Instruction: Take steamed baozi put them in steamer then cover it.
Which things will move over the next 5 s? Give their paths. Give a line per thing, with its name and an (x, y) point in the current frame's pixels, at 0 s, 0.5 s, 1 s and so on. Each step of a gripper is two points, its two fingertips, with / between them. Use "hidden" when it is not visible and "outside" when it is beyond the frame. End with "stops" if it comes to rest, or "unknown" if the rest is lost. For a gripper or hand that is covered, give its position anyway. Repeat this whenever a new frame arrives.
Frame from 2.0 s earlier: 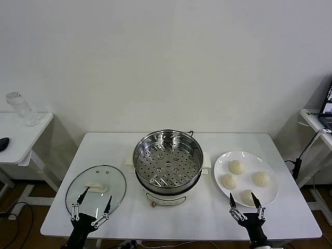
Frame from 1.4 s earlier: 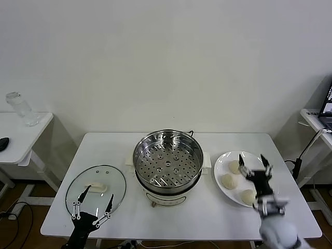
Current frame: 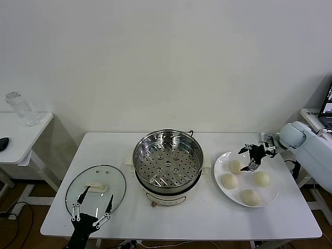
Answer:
white baozi: (237, 167) (237, 167) (236, 165) (234, 153) (217, 147) (190, 144) (173, 144) (170, 148) (167, 151) stops
robot's left gripper: (88, 187)/(113, 195) (88, 188)/(113, 197) (87, 188)/(112, 196) (86, 186)/(111, 194) (87, 185)/(112, 193) (87, 185)/(112, 193) (84, 184)/(110, 192) (82, 183)/(108, 191) (81, 181)/(107, 189) (85, 180)/(111, 188) (85, 180)/(110, 188)
robot's right gripper: (242, 155)/(244, 172) (238, 157)/(243, 174) (238, 160)/(242, 174) (233, 148)/(239, 160) (196, 120)/(207, 130) (172, 135)/(187, 140) (167, 147)/(181, 150) (160, 149)/(178, 153) (169, 138)/(187, 145) (215, 137)/(228, 153) (230, 161)/(239, 178)

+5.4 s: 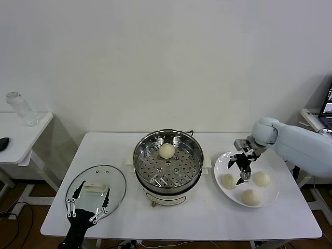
white baozi: (229, 181) (229, 181) (230, 179) (225, 157) (195, 142) (162, 152) (153, 161) (150, 166) stops
robot's left gripper: (83, 181)/(109, 189) (79, 179)/(105, 186) (74, 175)/(101, 182) (78, 174)/(104, 182) (84, 176)/(110, 184) (87, 176)/(113, 185) (87, 176)/(112, 184) (85, 176)/(111, 184) (85, 175)/(111, 183) (87, 177)/(112, 185) (86, 178)/(111, 186)
robot's right gripper: (230, 170)/(238, 187) (229, 173)/(236, 190) (230, 173)/(235, 187) (226, 145)/(232, 159) (185, 132)/(192, 147) (158, 147)/(165, 162) (151, 156)/(157, 169) (148, 155)/(157, 173) (176, 136)/(185, 154) (236, 152)/(247, 171) (252, 182)/(264, 201)

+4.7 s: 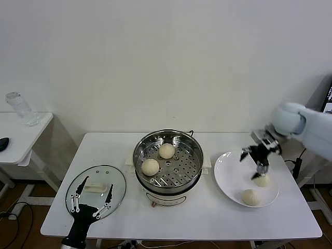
white baozi: (251, 197) (251, 197) (251, 197) (250, 197) (236, 168) (199, 144) (177, 161) (172, 173) (171, 176) stops
robot's left gripper: (87, 177)/(112, 185) (85, 178)/(111, 186) (83, 178)/(109, 186) (83, 178)/(109, 186) (85, 177)/(110, 185) (84, 176)/(110, 184) (82, 175)/(109, 183) (82, 175)/(108, 182) stops
robot's right gripper: (246, 167)/(257, 186) (252, 186)/(264, 205) (250, 189)/(260, 207) (248, 189)/(257, 204) (228, 154)/(238, 169) (185, 138)/(201, 148) (168, 163)/(187, 165) (163, 177)/(182, 174) (163, 183)/(183, 178) (165, 166)/(187, 165) (210, 128)/(225, 144)

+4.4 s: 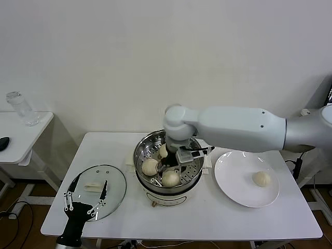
white baozi: (261, 179) (261, 179) (261, 179) (261, 179) (261, 177) (261, 175) (255, 167) (224, 141) (193, 142) (186, 155) (186, 159)
robot's left gripper: (79, 174)/(106, 181) (81, 173)/(107, 180) (81, 172)/(108, 179) (80, 173)/(107, 180) (80, 173)/(107, 180) (80, 173)/(107, 180) (80, 171)/(107, 178) (83, 169)/(110, 177) (83, 168)/(110, 176) (82, 168)/(109, 175) (79, 168)/(107, 175)
robot's right gripper: (163, 173)/(185, 170) (197, 131)/(215, 145) (248, 139)/(256, 156) (262, 159)/(269, 176) (262, 168)/(269, 185) (262, 172)/(268, 187) (257, 159)/(263, 173) (217, 131)/(224, 144) (189, 137)/(198, 150) (183, 150)/(193, 162) (185, 154)/(195, 165)

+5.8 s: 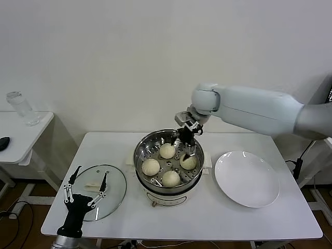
glass lid with cream handle: (96, 193) (96, 193) (96, 193) (96, 193) (96, 193) (96, 193) (96, 193) (96, 192) (92, 188) (99, 170) (115, 145)
robot's left gripper: (79, 167)/(106, 174) (80, 164)/(106, 173) (79, 168)/(98, 178) (82, 178)/(92, 190) (86, 180)/(94, 192) (88, 176)/(95, 186) (91, 171)/(97, 182) (93, 170)/(97, 177) (92, 173)/(93, 175) (72, 147)/(73, 148) (94, 117)/(96, 119)
robot's right gripper: (172, 144)/(183, 161) (166, 92)/(158, 113) (230, 95)/(209, 104) (257, 129)/(234, 131) (261, 142)/(239, 143) (261, 149)/(239, 150) (262, 150)/(239, 151) (264, 148)/(240, 149) (261, 147)/(238, 148) (259, 148)/(236, 149) (259, 155)/(237, 155)

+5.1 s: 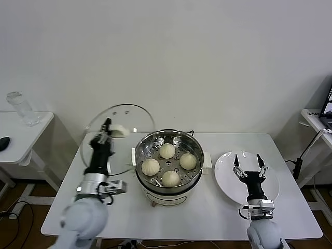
glass lid with cream handle: (118, 140) (152, 147) (164, 153) (165, 154) (167, 156) stops
robot's left gripper: (105, 117)/(107, 119) (144, 124)/(145, 126) (159, 131)/(160, 133) (167, 133)/(167, 135) (169, 135)/(169, 138) (169, 136)/(169, 138) (169, 137)/(169, 139) (169, 137)/(169, 139) (168, 134)/(168, 144) (167, 136)/(168, 151) (149, 128)/(160, 145)
robot's right gripper: (259, 155)/(237, 155) (258, 159)/(237, 159) (259, 162)/(238, 161) (260, 163)/(238, 162) (260, 163)/(238, 162) (260, 163)/(238, 162) (259, 162)/(238, 161) (260, 161)/(238, 160) (259, 162)/(238, 161) (258, 161)/(237, 161) (256, 166)/(236, 165)

